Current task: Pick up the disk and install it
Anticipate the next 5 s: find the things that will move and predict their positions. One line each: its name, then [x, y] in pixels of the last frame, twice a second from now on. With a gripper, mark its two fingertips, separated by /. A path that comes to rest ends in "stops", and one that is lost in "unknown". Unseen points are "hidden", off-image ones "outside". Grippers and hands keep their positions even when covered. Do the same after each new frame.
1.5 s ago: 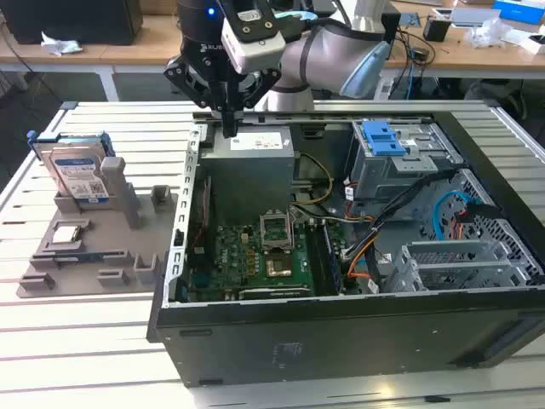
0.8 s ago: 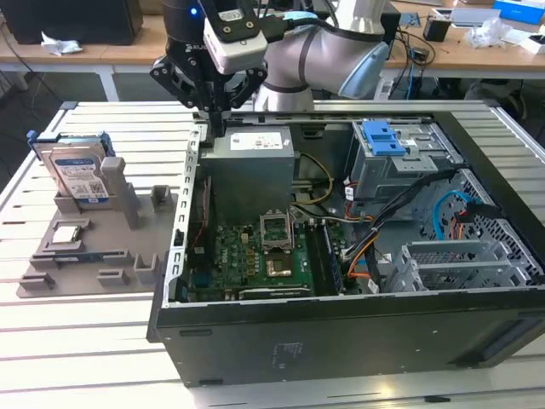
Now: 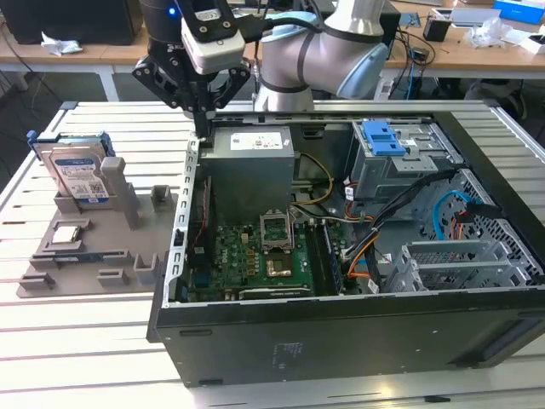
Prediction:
black two-finger gripper: [199, 138]/[207, 137] [192, 138]/[200, 137] [185, 139]/[193, 137] [178, 139]/[186, 137] [170, 139]/[178, 137] [162, 139]/[170, 137] [153, 139]/[161, 138] [142, 139]/[150, 138] [136, 139]/[143, 138] [128, 139]/[136, 138] [119, 139]/[127, 138]

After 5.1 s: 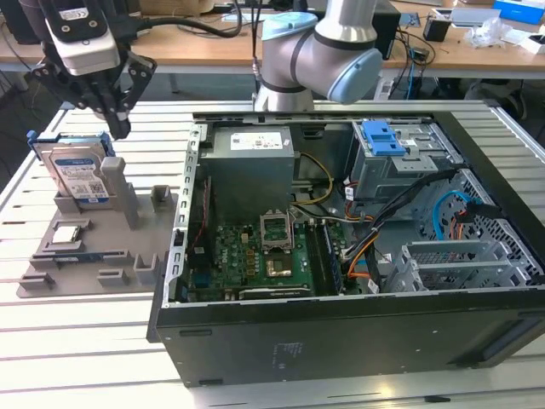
black two-finger gripper: [118, 139]/[125, 138] [107, 139]/[115, 138] [97, 140]/[105, 138] [88, 140]/[96, 138] [80, 140]/[87, 138] [71, 140]/[79, 139] [62, 141]/[70, 139] [54, 141]/[62, 139] [46, 141]/[54, 139] [38, 141]/[46, 140] [30, 141]/[37, 140]

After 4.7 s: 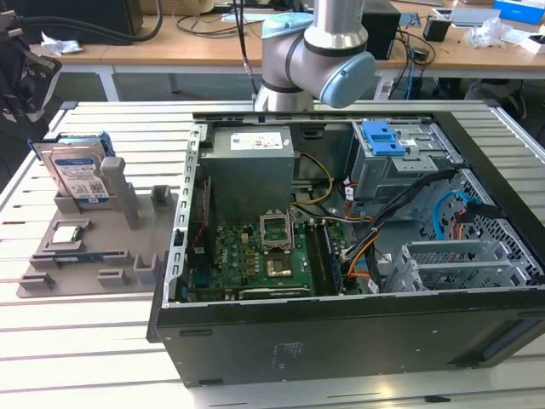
black two-finger gripper: [35, 141]/[43, 140] [26, 141]/[34, 140] [17, 141]/[25, 140] [9, 141]/[16, 140] outside outside outside outside outside outside outside

